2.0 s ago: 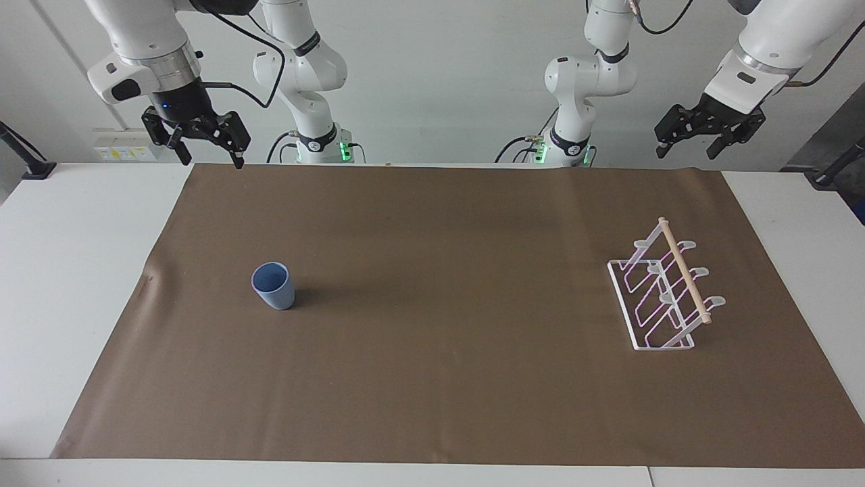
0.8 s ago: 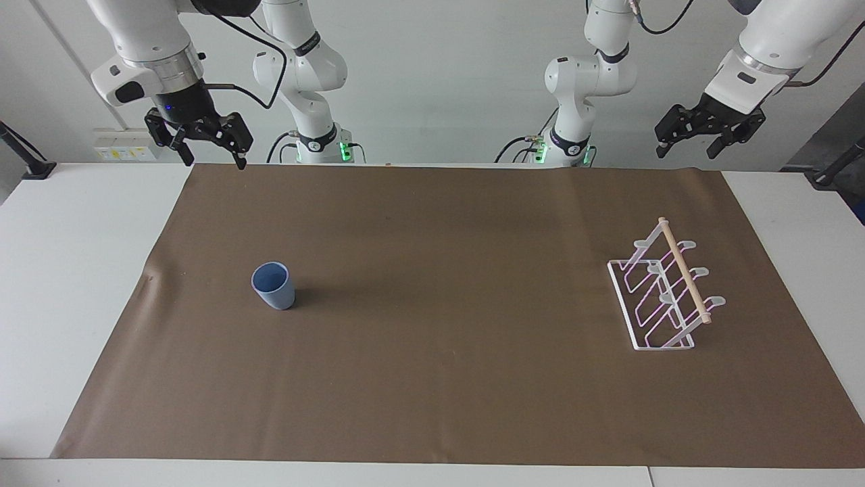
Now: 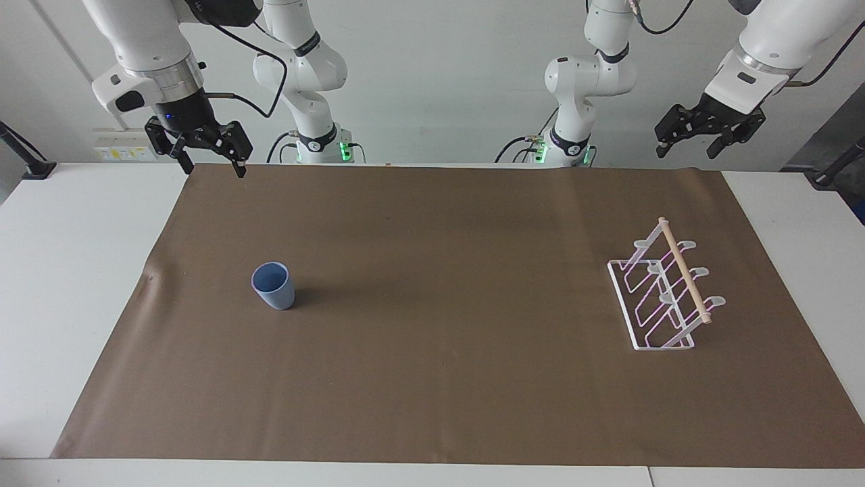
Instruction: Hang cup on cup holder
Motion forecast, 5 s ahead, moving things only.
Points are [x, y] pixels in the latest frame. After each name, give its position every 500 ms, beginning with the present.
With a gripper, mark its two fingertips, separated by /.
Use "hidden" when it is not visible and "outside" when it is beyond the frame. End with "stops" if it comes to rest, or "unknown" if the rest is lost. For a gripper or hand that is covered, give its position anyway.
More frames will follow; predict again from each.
blue cup: [273, 285] [273, 285] [273, 285] [273, 285] [273, 285] [273, 286] [273, 288] [279, 274] [302, 259] [320, 249] [355, 222]
robot's left gripper: [663, 154]/[710, 154] [663, 154]/[710, 154] [663, 154]/[710, 154] [663, 154]/[710, 154] [663, 154]/[710, 154] [663, 154]/[710, 154] [663, 154]/[710, 154] [663, 154]/[710, 154] [663, 154]/[710, 154] [661, 153]/[709, 154] [621, 156]/[664, 154]
robot's right gripper: [196, 191]/[244, 194] [206, 247]/[251, 246] [222, 281]/[265, 276] [230, 290]/[271, 285] [228, 296]/[268, 290] [238, 295]/[265, 291] [256, 292]/[258, 292] [256, 279]/[258, 279] [278, 264]/[280, 264] [311, 252]/[312, 252] [345, 222]/[346, 221]

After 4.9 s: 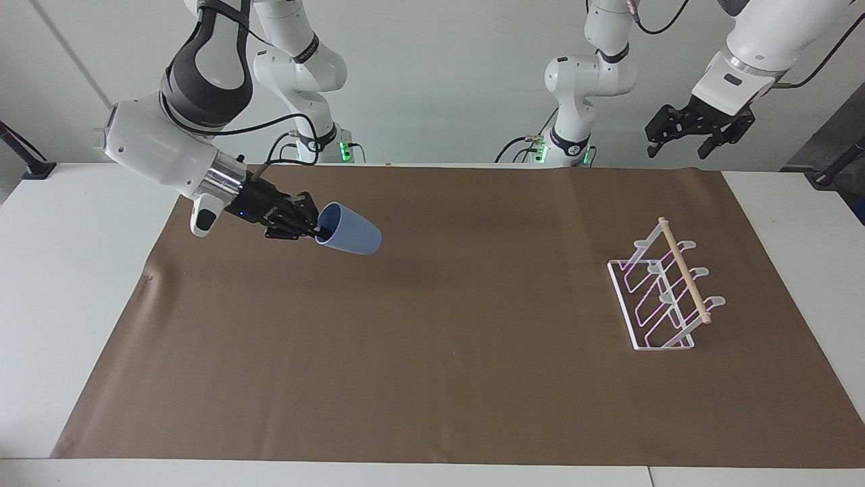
blue cup: [347, 229] [377, 203] [409, 185] [434, 180] [436, 180] stops
robot's left gripper: [640, 155]/[686, 154] [572, 154]/[602, 147] [513, 154]/[520, 139] [480, 153]/[472, 126] [472, 189]/[458, 154] [466, 191]/[450, 155] [462, 194]/[445, 158] [463, 199]/[447, 163] [458, 197]/[446, 169] stops
robot's right gripper: [336, 229]/[338, 228] [361, 208]/[362, 207] [395, 192]/[395, 191] [417, 187]/[417, 187] [420, 187]/[420, 187] [422, 187]/[422, 186] [422, 187]/[422, 186] [422, 187]/[422, 186] [421, 188]/[421, 188] [421, 189]/[421, 187] [412, 193]/[415, 181]

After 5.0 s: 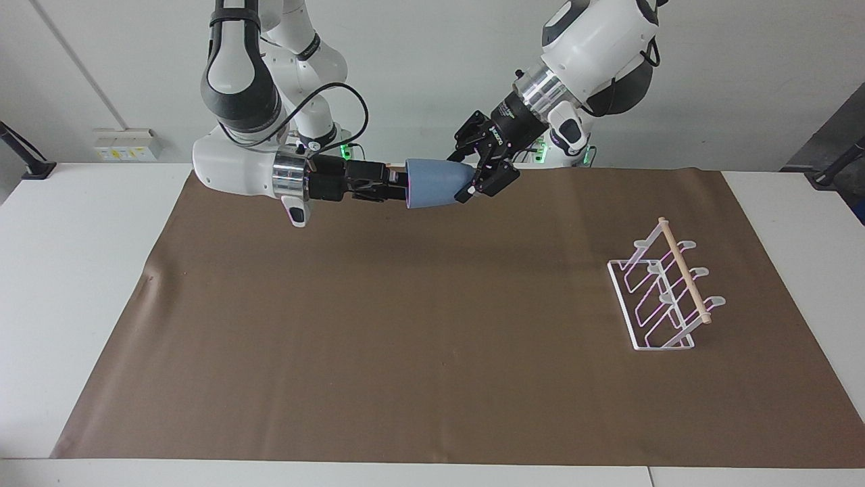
blue cup: [441, 183] [447, 191] [468, 208] [527, 225] [596, 248] [636, 263] [664, 282] [665, 292] [662, 295] [660, 297] [654, 307]
robot's left gripper: [459, 199]/[447, 171] [477, 215]/[466, 189] [517, 230]/[511, 207] [568, 244]/[568, 223] [613, 256]/[618, 235] [667, 276]/[674, 253] [682, 292]/[692, 269] [678, 300]/[689, 279] [668, 302]/[680, 282] stops
robot's right gripper: [411, 193]/[414, 181] [385, 201]/[399, 186] [343, 212]/[372, 197] [291, 232]/[332, 224] [246, 227]/[292, 225] [211, 189]/[259, 189] [202, 176]/[249, 177] [189, 168]/[238, 172] [198, 168]/[245, 174] stops

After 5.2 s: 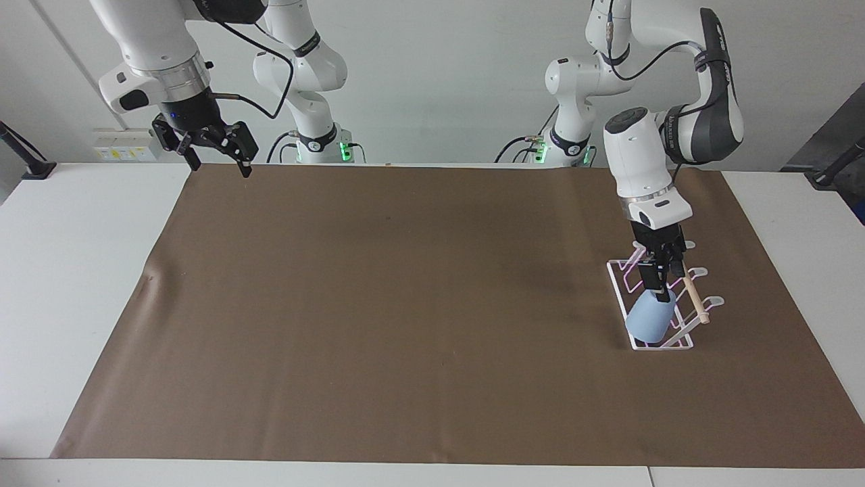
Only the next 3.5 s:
robot's left gripper: [668, 301]/[681, 278] [654, 294]/[673, 269] [647, 278]/[670, 253] [637, 258]/[670, 237] [643, 222]/[690, 213] [665, 183]/[714, 184] [665, 176]/[714, 178] [665, 174]/[714, 176]
robot's right gripper: [199, 167]/[246, 173] [193, 169]/[241, 173] [192, 169]/[240, 173] [188, 168]/[236, 173] [174, 167]/[221, 173] stops

